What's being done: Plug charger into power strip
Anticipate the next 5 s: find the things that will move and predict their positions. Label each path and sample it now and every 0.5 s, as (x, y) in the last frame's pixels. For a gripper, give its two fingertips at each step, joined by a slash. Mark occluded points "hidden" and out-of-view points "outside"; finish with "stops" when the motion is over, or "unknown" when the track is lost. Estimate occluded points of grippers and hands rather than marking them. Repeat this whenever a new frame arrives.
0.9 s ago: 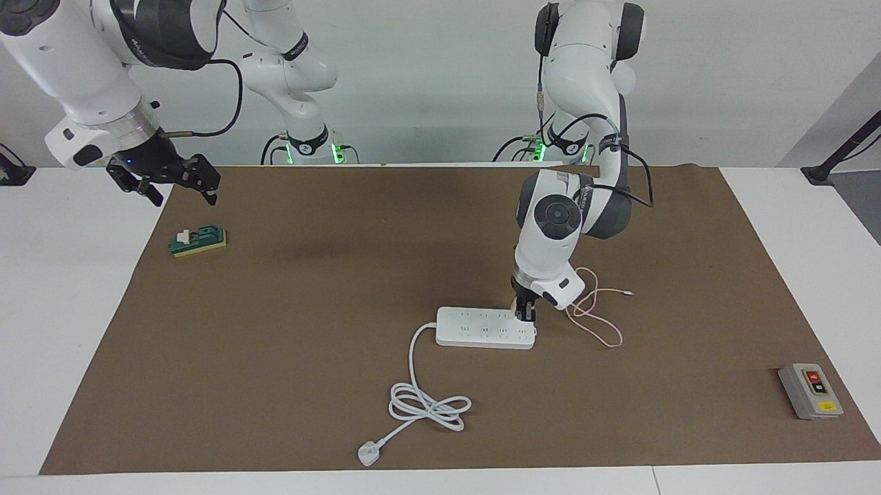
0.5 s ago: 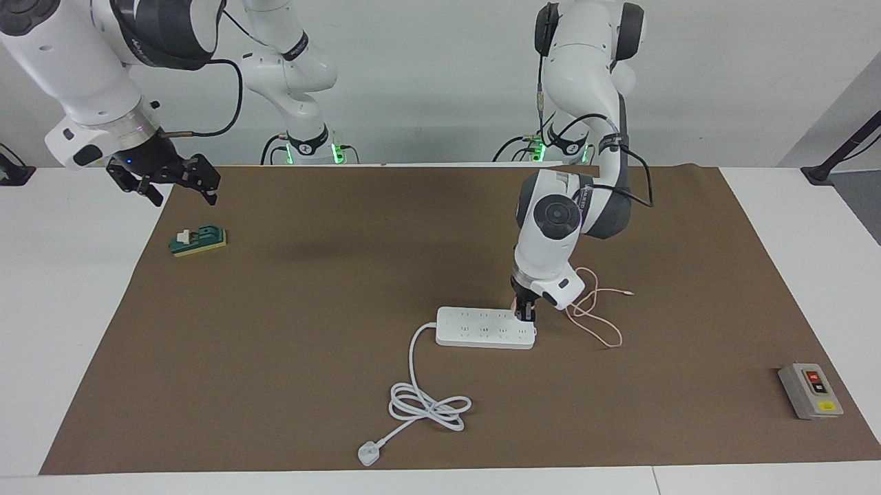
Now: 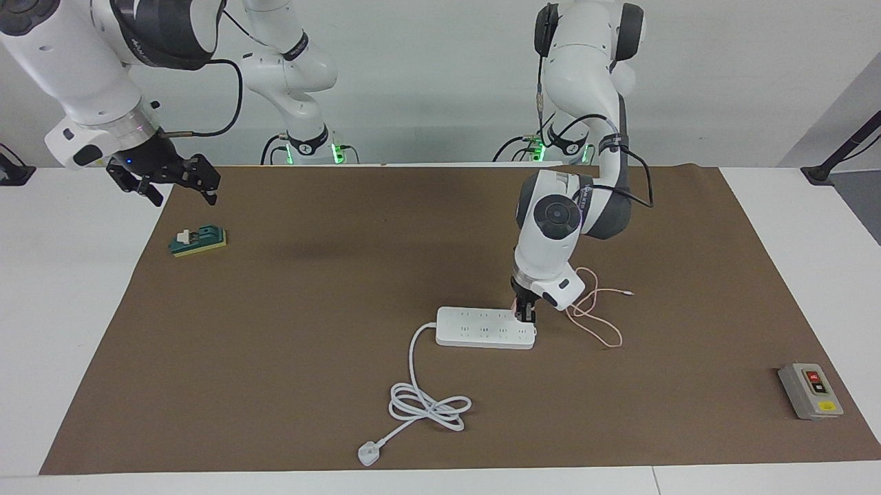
robot's left gripper: (520, 315)/(519, 302) (521, 318)/(520, 306) (521, 318)/(520, 306) (521, 318)/(520, 306) (521, 317)/(521, 305) (522, 317)/(521, 305) (521, 320)/(521, 308) (521, 320)/(521, 308) (551, 312)/(551, 279) (603, 249)/(612, 214) (662, 196)/(695, 178)

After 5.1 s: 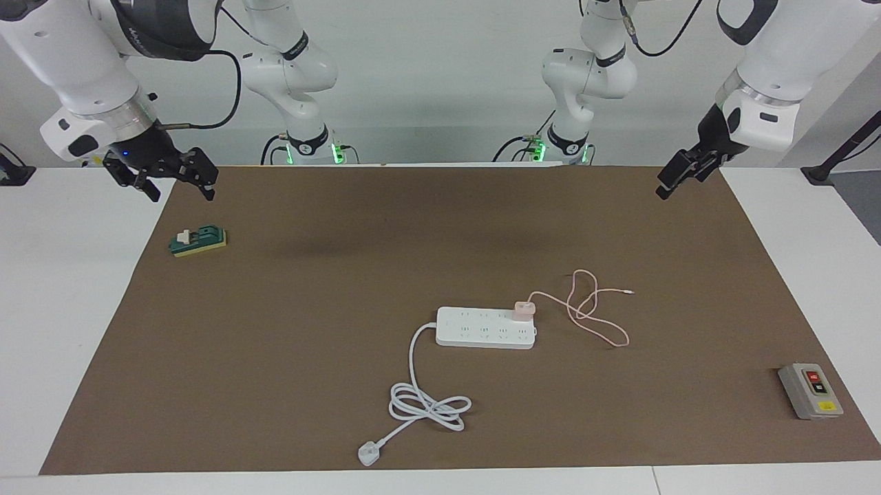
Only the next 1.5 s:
robot's left gripper: (669, 189)/(706, 175) (678, 176)/(724, 170) (709, 150)/(753, 145) (710, 154)/(755, 148)

